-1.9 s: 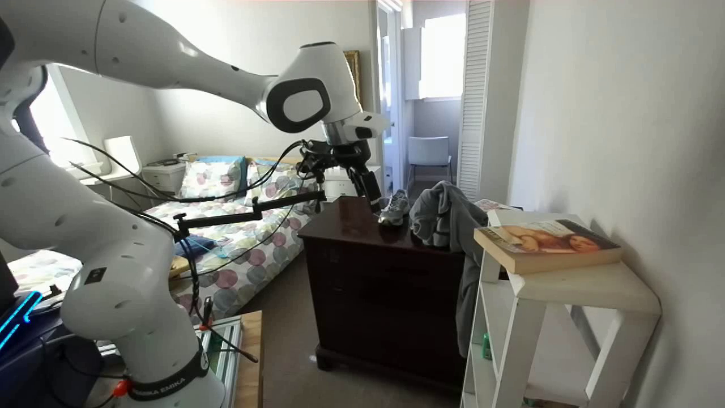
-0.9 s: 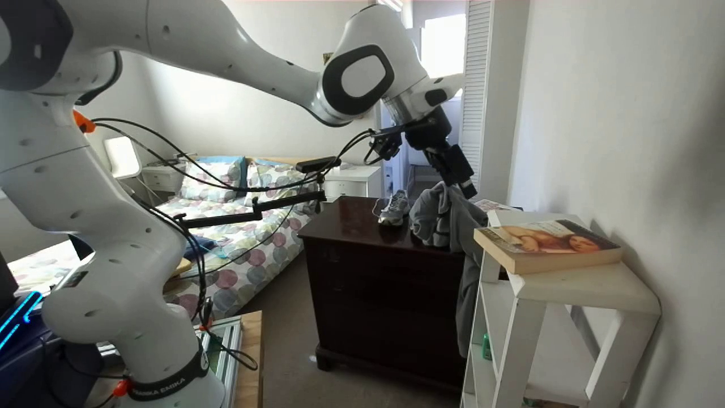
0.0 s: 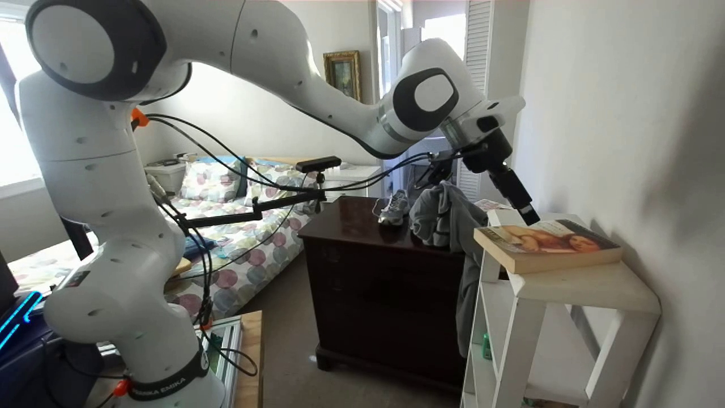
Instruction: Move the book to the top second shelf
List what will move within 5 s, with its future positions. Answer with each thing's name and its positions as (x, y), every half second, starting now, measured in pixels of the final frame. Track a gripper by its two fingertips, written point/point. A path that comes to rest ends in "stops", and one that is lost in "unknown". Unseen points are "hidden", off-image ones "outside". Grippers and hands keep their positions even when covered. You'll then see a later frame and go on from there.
thick paperback book: (548, 245) (548, 245) (548, 245) (545, 244) (535, 242) (524, 240) stops
gripper: (534, 222)/(521, 207) (541, 232)/(534, 216) (540, 241)/(538, 225) (538, 241)/(536, 225) (528, 240)/(523, 222) (524, 238)/(513, 222) (527, 236)/(516, 219) (510, 214)/(502, 198) (458, 183)/(456, 173) (434, 176)/(432, 177) (434, 181)/(429, 191)

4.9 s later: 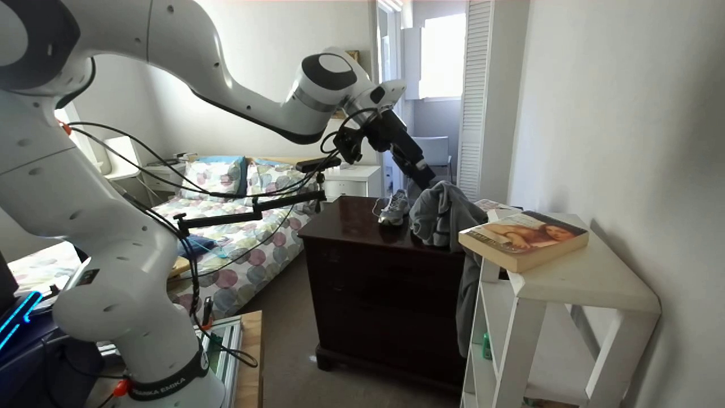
gripper: (433, 179)/(428, 187) (438, 187)/(432, 200) (438, 191)/(433, 205) (429, 183)/(428, 208) (439, 188)/(437, 217) (453, 202)/(450, 230) (463, 211)/(460, 238) (468, 214)/(466, 242) (471, 215)/(470, 244) (478, 223)/(478, 240) (479, 229)/(479, 239)

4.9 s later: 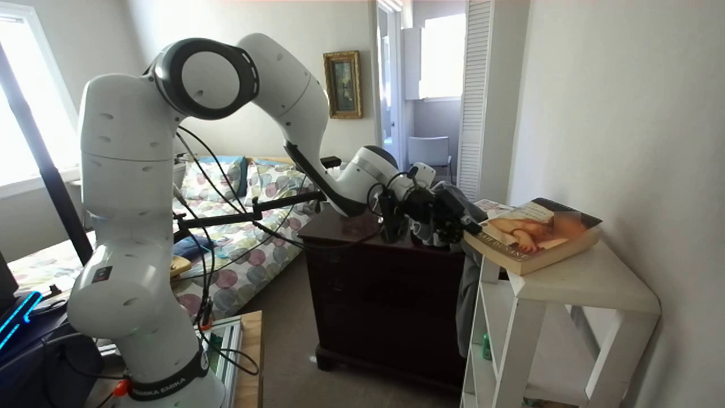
thick paperback book: (534, 235) (519, 223) (480, 206) (457, 214) (442, 239) (440, 261) (453, 287) (467, 294) (473, 295) (483, 302) (492, 309)
gripper: (480, 229)/(479, 239) (470, 216)/(470, 225) (436, 190)/(437, 200) (414, 200)/(414, 210) (405, 222)/(405, 232) (405, 239)/(404, 249) (417, 259)/(415, 269) (429, 265)/(428, 276) (436, 261)/(436, 273) (444, 275)/(444, 286) (456, 288)/(455, 298)

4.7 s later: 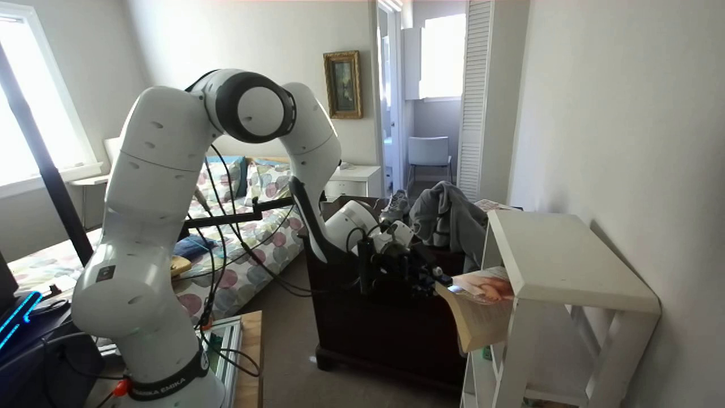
thick paperback book: (488, 306) (495, 311) (501, 317) (503, 318) (504, 319) (511, 322) (518, 321) stops
gripper: (450, 280)/(450, 291) (458, 291)/(457, 301) (460, 293)/(458, 302) (461, 295)/(459, 304) (461, 296)/(459, 305) (464, 302)/(461, 311) (477, 303)/(474, 311) (486, 305)/(482, 313) (489, 303)/(482, 317) (481, 291)/(465, 312) (461, 297)/(439, 303)

